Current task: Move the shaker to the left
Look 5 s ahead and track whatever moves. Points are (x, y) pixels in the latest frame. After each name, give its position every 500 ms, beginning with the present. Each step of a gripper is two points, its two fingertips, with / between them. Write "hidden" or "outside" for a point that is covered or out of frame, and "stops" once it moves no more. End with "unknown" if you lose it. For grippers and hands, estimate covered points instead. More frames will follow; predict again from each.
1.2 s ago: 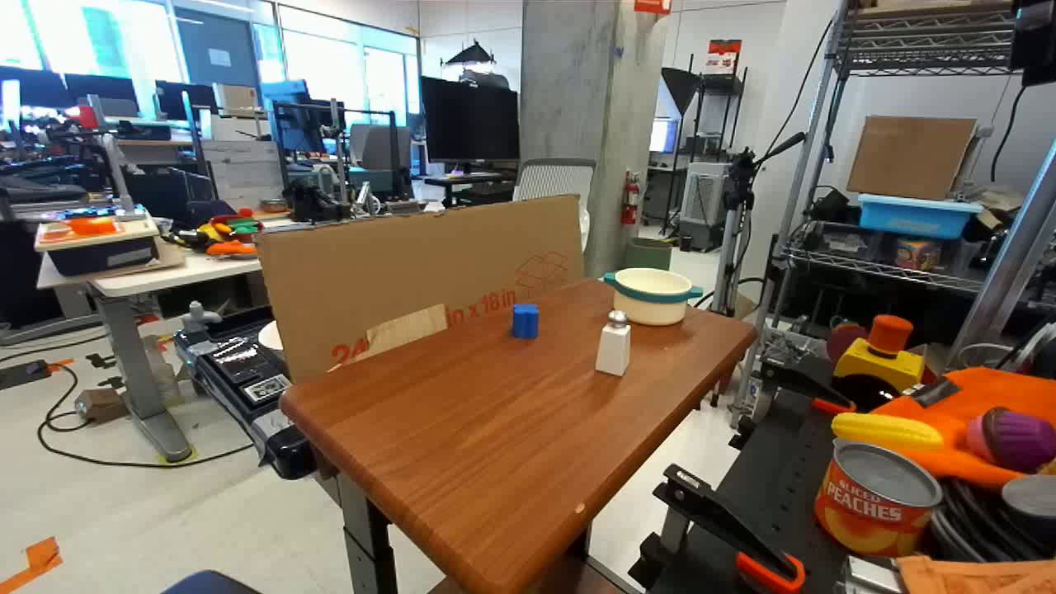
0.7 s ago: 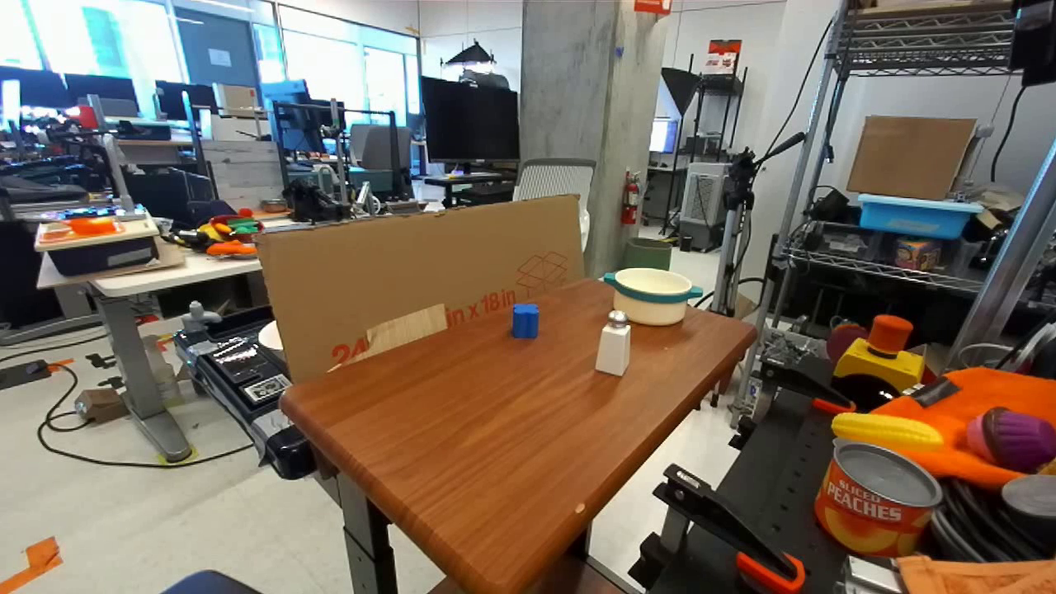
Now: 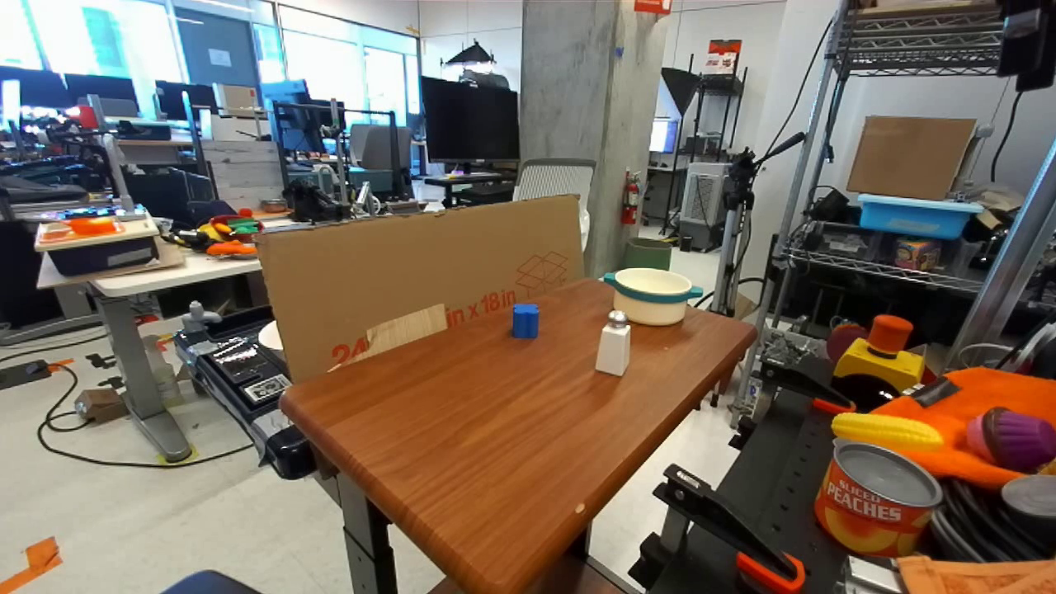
white salt shaker with silver cap: (614, 345) (614, 345) (614, 345) (614, 345) (615, 344) (617, 342) (620, 340) (589, 323) (578, 343) (587, 384) (592, 397)
gripper: (1038, 90)/(1023, 77) (839, 142)/(801, 136) (682, 221)/(636, 229) (630, 269)/(584, 288) (629, 309)/(588, 336) (633, 326)/(609, 345) (634, 331)/(620, 343) (600, 301)/(584, 312) (586, 326)/(571, 341) (603, 374)/(591, 392) (599, 374)/(588, 393)

